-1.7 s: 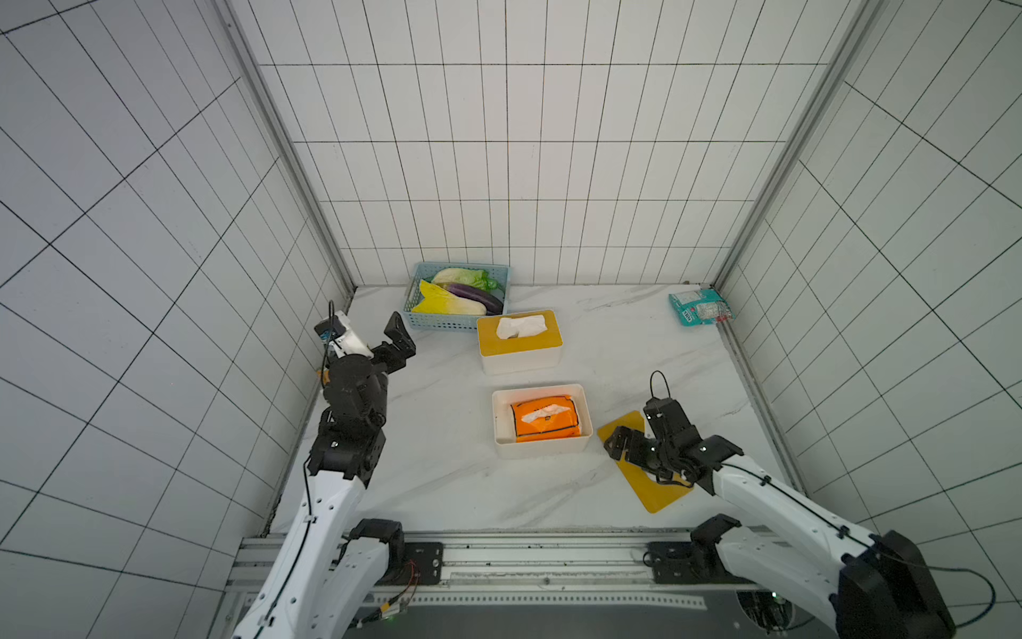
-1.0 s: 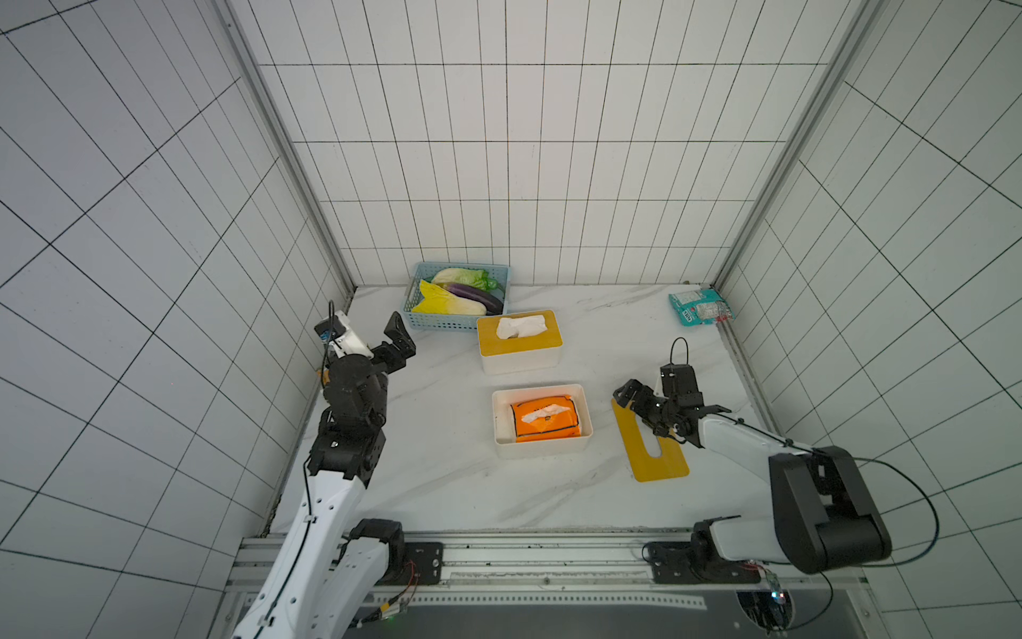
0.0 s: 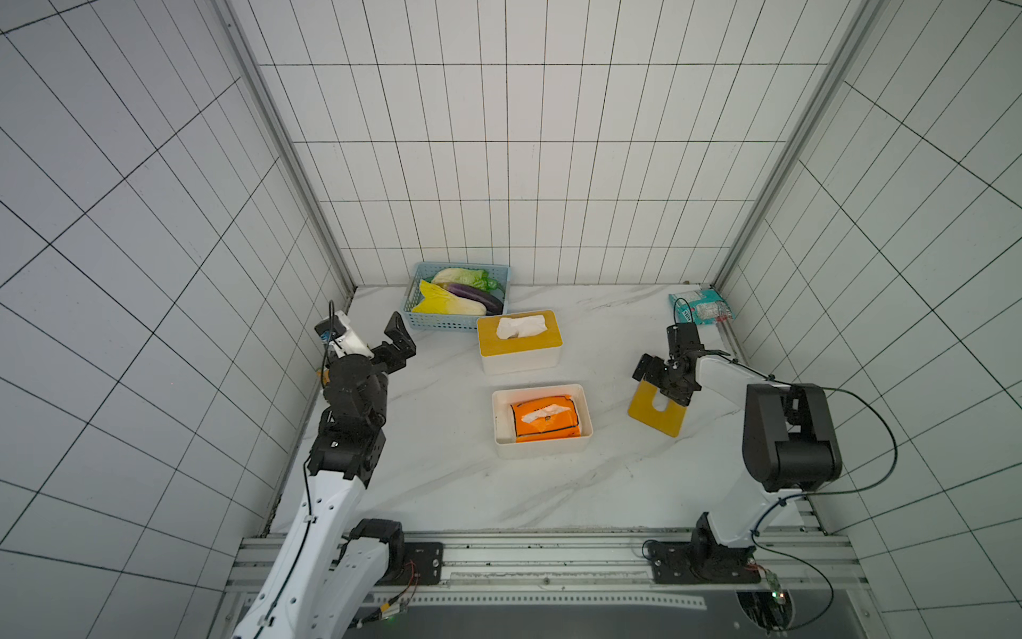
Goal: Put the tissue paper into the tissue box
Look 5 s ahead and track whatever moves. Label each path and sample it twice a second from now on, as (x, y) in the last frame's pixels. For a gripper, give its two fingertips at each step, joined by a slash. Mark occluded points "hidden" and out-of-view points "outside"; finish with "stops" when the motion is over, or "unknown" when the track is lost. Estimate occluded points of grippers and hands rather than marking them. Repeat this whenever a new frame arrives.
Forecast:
yellow slotted lid: (661, 403) (661, 403) (661, 403) (661, 402) (655, 398) (633, 392) (621, 390) stops
robot's right gripper: (635, 376)/(668, 394) (628, 387)/(664, 398) (633, 391)/(664, 399) (633, 392)/(657, 399) (633, 392)/(650, 399) (609, 391)/(625, 395) (605, 387)/(622, 391) (591, 373)/(617, 380) (593, 376)/(620, 384) (596, 382)/(620, 390) (601, 382)/(617, 388)

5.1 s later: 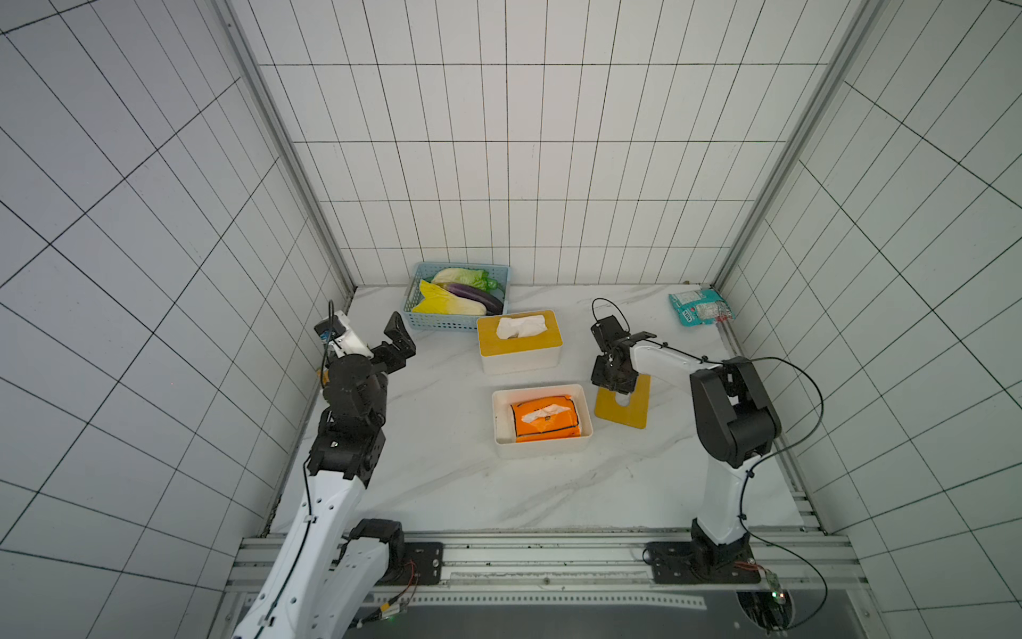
robot's right gripper: (601, 382)/(617, 388) (601, 382)/(616, 388) (603, 378)/(614, 382) (616, 380)/(638, 388) (627, 387)/(651, 396) (625, 389)/(649, 398) (625, 389)/(648, 398) (629, 391)/(645, 397) (628, 390)/(644, 397) (627, 387)/(643, 394) (631, 375)/(648, 382)

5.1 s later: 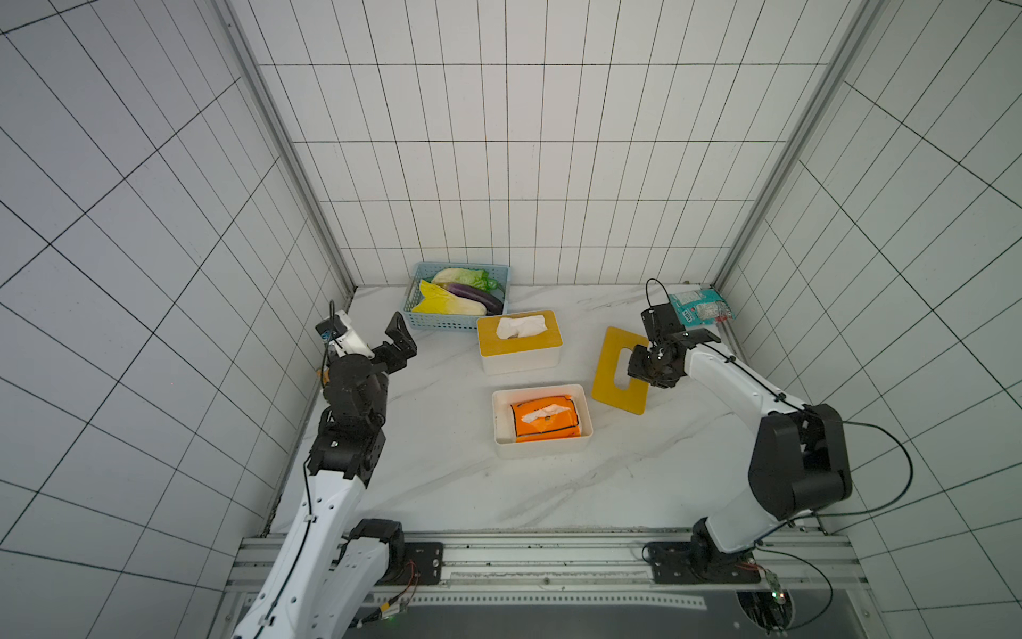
yellow slotted lid: (623, 371) (617, 364) (588, 378) (566, 395) (560, 402) (560, 405) (562, 406) (563, 406) (567, 398) (573, 389) (575, 395)
robot's left gripper: (355, 337)/(396, 317) (356, 337)/(397, 317) (356, 337)/(398, 317) (356, 337)/(398, 317) (356, 337)/(398, 317) (356, 337)/(398, 317) (356, 337)/(398, 317) (356, 337)/(398, 317) (357, 337)/(398, 318) (405, 324)/(442, 316) (476, 343)/(500, 343)
robot's right gripper: (633, 371)/(650, 377) (631, 362)/(648, 367) (597, 374)/(614, 376) (569, 398)/(587, 397) (567, 398)/(585, 396) (565, 400)/(595, 395) (564, 404)/(594, 399) (568, 406)/(589, 402) (572, 398)/(591, 393) (581, 381)/(600, 374) (580, 391)/(596, 379)

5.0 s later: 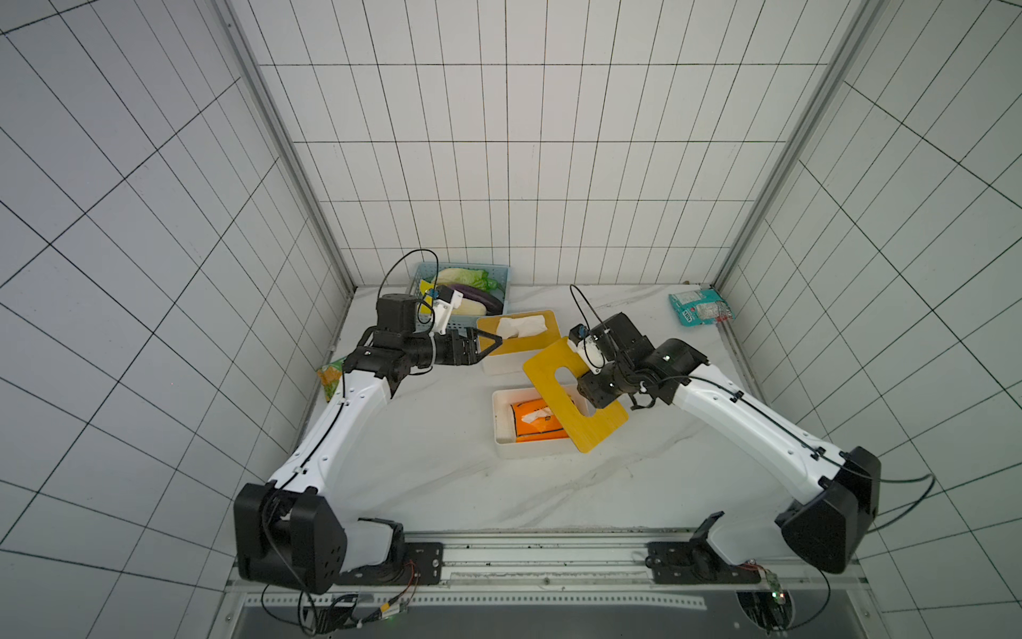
yellow slotted lid: (575, 395) (568, 412) (561, 418) (553, 414) (538, 404) (519, 378) (519, 363) (524, 365) (528, 371) (533, 386) (545, 389)
robot's left gripper: (476, 343)/(500, 343) (512, 384)/(527, 384) (522, 391)/(527, 390) (526, 393)/(527, 393) (507, 382)/(507, 382) (482, 371)/(483, 370) (481, 361)/(481, 360) (488, 363)/(489, 362) (488, 370)/(489, 367) (477, 378)/(487, 367) (461, 381)/(484, 373)
robot's right gripper: (580, 391)/(596, 379) (572, 407)/(583, 389) (564, 413)/(573, 395) (559, 410)/(570, 392) (555, 397)/(582, 369) (581, 364)/(601, 370) (572, 356)/(577, 368) (564, 357)/(566, 365) (563, 357)/(563, 359) (569, 366)/(569, 368) (586, 366)/(587, 368)

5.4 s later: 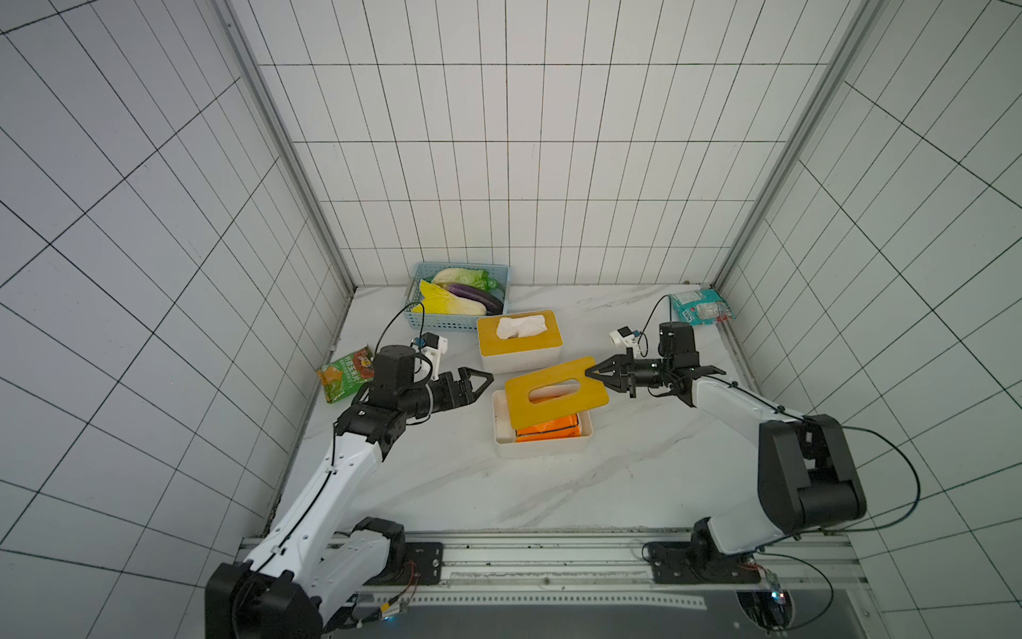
yellow slotted lid: (556, 391) (549, 395) (543, 399) (542, 405) stops
robot's left gripper: (464, 388)/(490, 380) (471, 392)/(498, 383) (477, 395)/(504, 385) (481, 400)/(508, 389) (482, 402)/(509, 390) (483, 402)/(509, 390) (485, 406)/(512, 394) (489, 415)/(516, 403) (492, 419)/(519, 407) stops
robot's right gripper: (586, 372)/(586, 374) (581, 376)/(581, 378) (571, 380)/(572, 381) (571, 386)/(572, 388) stops

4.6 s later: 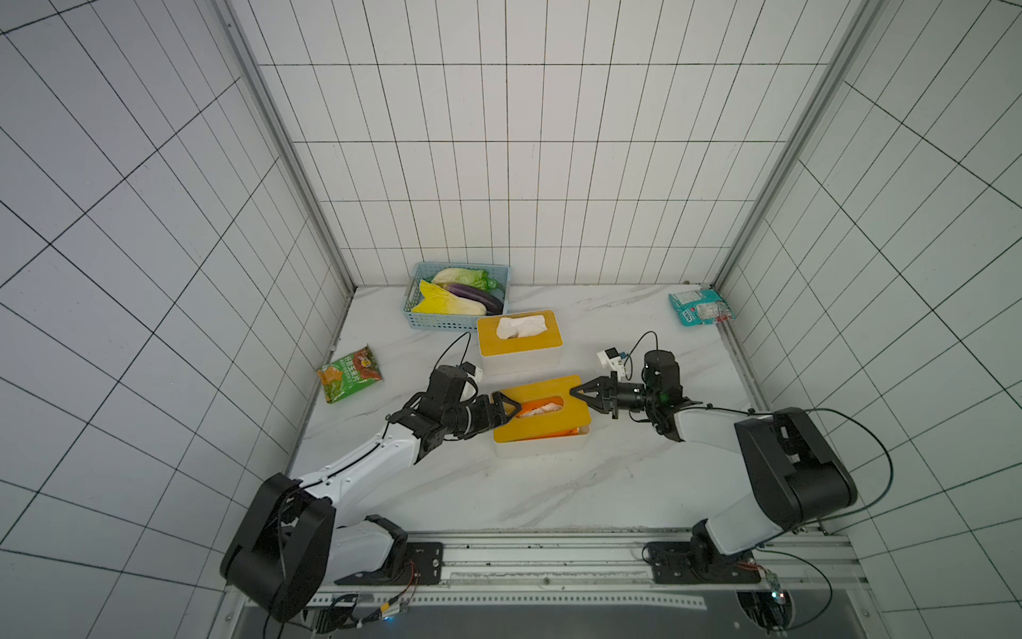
robot's left gripper: (493, 420)/(519, 409) (493, 422)/(517, 413) (494, 423)/(516, 416) (493, 420)/(512, 415) (492, 418)/(510, 415) (491, 418)/(509, 416) (491, 418)/(509, 416) (490, 418)/(508, 416) (486, 410)/(513, 407) (458, 381)/(496, 380) (428, 374)/(470, 377)
robot's right gripper: (570, 392)/(570, 394) (569, 393)/(570, 395) (569, 394)/(569, 396) (568, 396)/(568, 397) (572, 399)/(574, 405) (585, 404)/(589, 412) (583, 409)/(590, 419) (576, 417)/(586, 423) (582, 416)/(594, 419) (567, 401)/(582, 395) (550, 424)/(562, 415)

